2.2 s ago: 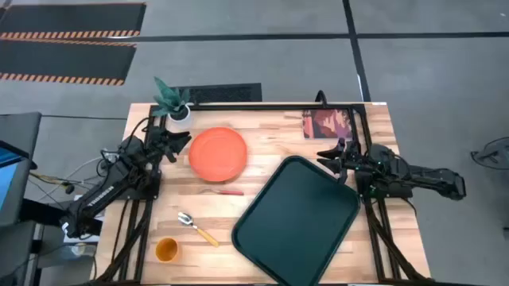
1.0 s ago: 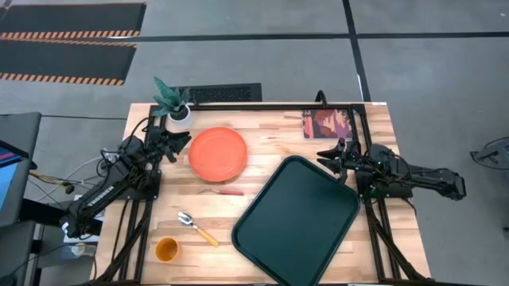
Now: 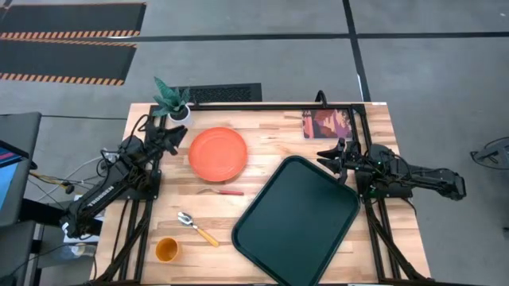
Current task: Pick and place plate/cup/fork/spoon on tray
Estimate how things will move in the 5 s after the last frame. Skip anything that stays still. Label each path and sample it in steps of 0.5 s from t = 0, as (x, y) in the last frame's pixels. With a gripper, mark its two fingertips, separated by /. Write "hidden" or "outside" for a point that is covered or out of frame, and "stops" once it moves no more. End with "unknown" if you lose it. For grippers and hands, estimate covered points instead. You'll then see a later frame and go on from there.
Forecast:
robot's left gripper: (184, 126)/(187, 129) (181, 124)/(184, 125) (189, 131)/(186, 130) (170, 118)/(165, 120) (168, 116)/(162, 118) (181, 107)/(176, 110) (191, 121)/(198, 122) (183, 138)/(193, 138) (185, 144)/(194, 145) (186, 155)/(196, 154) (190, 157)/(198, 155)
robot's right gripper: (317, 160)/(317, 154) (317, 160)/(317, 154) (317, 158)/(318, 152) (319, 150)/(319, 147) (325, 141)/(323, 140) (349, 121)/(347, 115) (333, 117)/(341, 112) (316, 132)/(326, 127) (309, 139)/(320, 133) stops

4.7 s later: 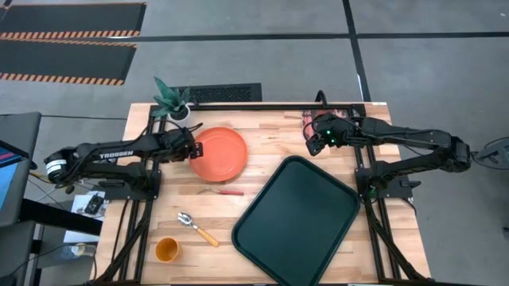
coral plate: (218, 154) (222, 150) (226, 146) (232, 146) (245, 160) (258, 181) (270, 206) (274, 220) (272, 226) (268, 229) (273, 230)
robot's left gripper: (189, 155)/(197, 153) (191, 158)/(195, 156) (198, 152)/(198, 152) (207, 144)/(207, 144) (221, 154)/(221, 154) (233, 175)/(233, 175) (244, 195)/(244, 195) (250, 207)/(250, 207) (245, 210)/(245, 210) (241, 213)/(241, 213) (247, 215)/(247, 215)
robot's right gripper: (310, 139)/(320, 133) (310, 139)/(320, 133) (310, 139)/(320, 133) (310, 139)/(320, 133) (311, 136)/(322, 131) (305, 138)/(314, 133) (313, 125)/(323, 122) (314, 127)/(323, 123) stops

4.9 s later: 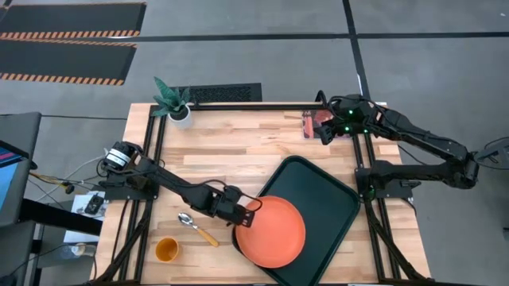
coral plate: (270, 231) (284, 226) (294, 236) (297, 245) (297, 250) stops
robot's left gripper: (244, 215)/(244, 215) (255, 208)/(255, 208) (267, 217)/(267, 217) (273, 226)/(273, 226) (272, 232)/(272, 232) (270, 228)/(276, 233) (267, 227)/(277, 237) (251, 220)/(263, 229) (192, 248)/(205, 258) (168, 238)/(180, 251) (163, 236)/(174, 247)

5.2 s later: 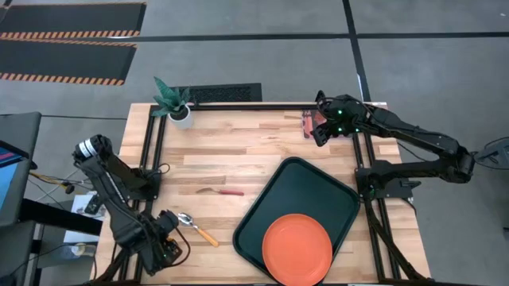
yellow-orange cup: (167, 249) (167, 249) (173, 249) (198, 242) (237, 222) (248, 231) (248, 237) stops
robot's left gripper: (162, 235)/(172, 247) (162, 240)/(169, 249) (168, 243)/(168, 243) (193, 240)/(193, 240) (231, 210)/(231, 210) (241, 223)/(241, 223) (241, 229)/(241, 229) (240, 231)/(240, 231) (241, 231)/(242, 232) (240, 228)/(243, 232) (230, 204)/(236, 214)

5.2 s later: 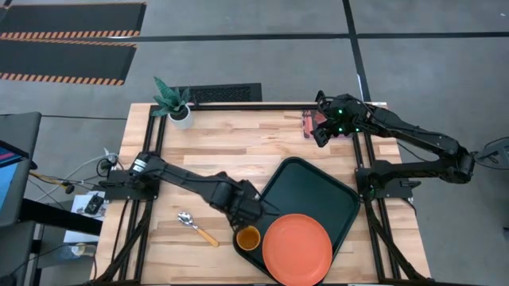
pink-handled fork: hidden hidden (221, 191) (221, 191) (221, 191) (221, 191) (222, 191) (222, 190) (223, 189) (223, 187) (233, 173)
robot's left gripper: (230, 197)/(235, 208) (212, 189)/(217, 199) (202, 192)/(204, 201) (207, 171)/(210, 179) (200, 174)/(204, 181) (198, 178)/(202, 185) (195, 183)/(198, 190) (196, 182)/(200, 189) (195, 186)/(199, 193) (201, 189)/(201, 190) (208, 189)/(208, 189)

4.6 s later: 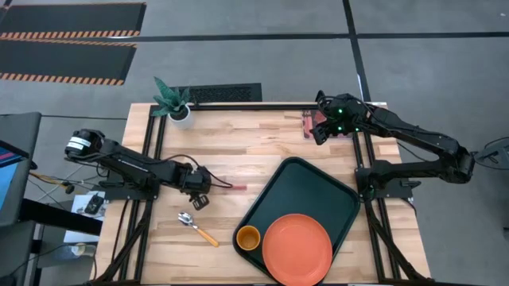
pink-handled fork: (224, 187) (235, 170) (247, 153) (267, 150) (283, 166) (293, 181) (299, 190) (301, 197) (301, 201) stops
robot's left gripper: (203, 190)/(203, 190) (210, 186)/(210, 186) (220, 159)/(220, 159) (241, 146)/(241, 146) (261, 154)/(261, 154) (273, 173)/(273, 173) (277, 178)/(277, 178) (280, 182)/(280, 182) (281, 187)/(281, 187) (283, 187)/(283, 189) (285, 169)/(286, 174)

